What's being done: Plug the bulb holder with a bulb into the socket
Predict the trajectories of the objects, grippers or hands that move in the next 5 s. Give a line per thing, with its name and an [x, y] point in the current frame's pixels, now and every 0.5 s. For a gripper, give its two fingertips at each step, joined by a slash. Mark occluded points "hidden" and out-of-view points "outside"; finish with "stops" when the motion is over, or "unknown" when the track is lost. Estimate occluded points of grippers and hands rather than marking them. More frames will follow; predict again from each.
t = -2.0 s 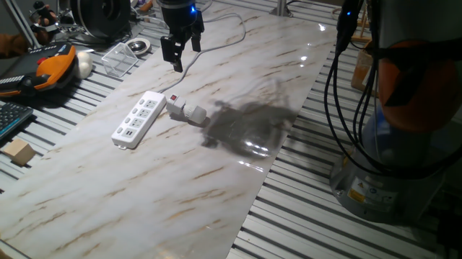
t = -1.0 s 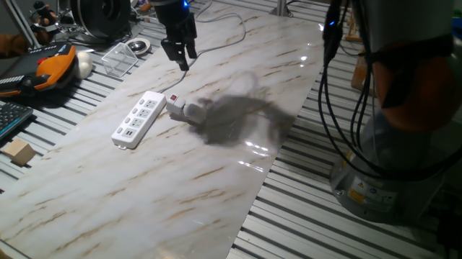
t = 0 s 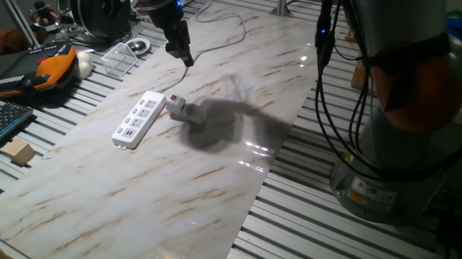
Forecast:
white bulb holder with bulb: [186, 109] [186, 109] [186, 109] [186, 109] [186, 109] [186, 109] [186, 109] [186, 109] [186, 109] [186, 109] [180, 101]
gripper: [190, 63]/[190, 63] [189, 62]/[189, 62] [189, 63]/[189, 63] [177, 72]/[182, 65] [162, 87]/[171, 73] [166, 100]/[176, 84] [167, 106]/[179, 86] [169, 107]/[179, 91] [169, 108]/[178, 93] [171, 107]/[177, 96] [166, 98]/[171, 88]

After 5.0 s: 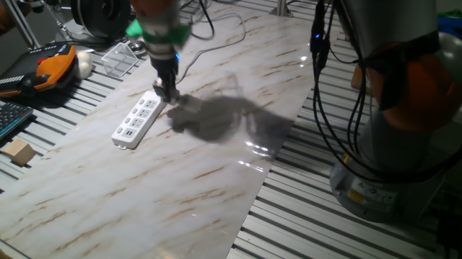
white bulb holder with bulb: [180, 101] [172, 95] [171, 95] [171, 94] [168, 94] [160, 93] [161, 95] stops
gripper: [166, 98]/[171, 88] [156, 92]/[162, 84] [155, 91]/[161, 82] [155, 91]/[161, 83] [150, 89]/[157, 81] [143, 90]/[150, 82] [145, 93]/[151, 84] stops

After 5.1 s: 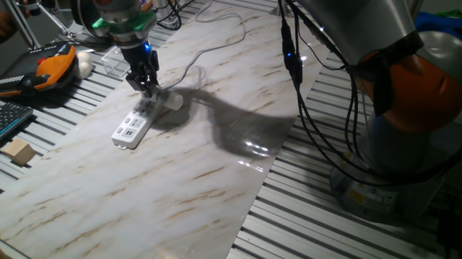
gripper: [148, 94]/[154, 85] [147, 94]/[154, 85] [146, 96]/[153, 88] [144, 98]/[151, 89] [143, 98]/[150, 90] [142, 98]/[150, 88] [140, 93]/[152, 79] [149, 74]/[154, 68] [154, 63]/[154, 63] stops

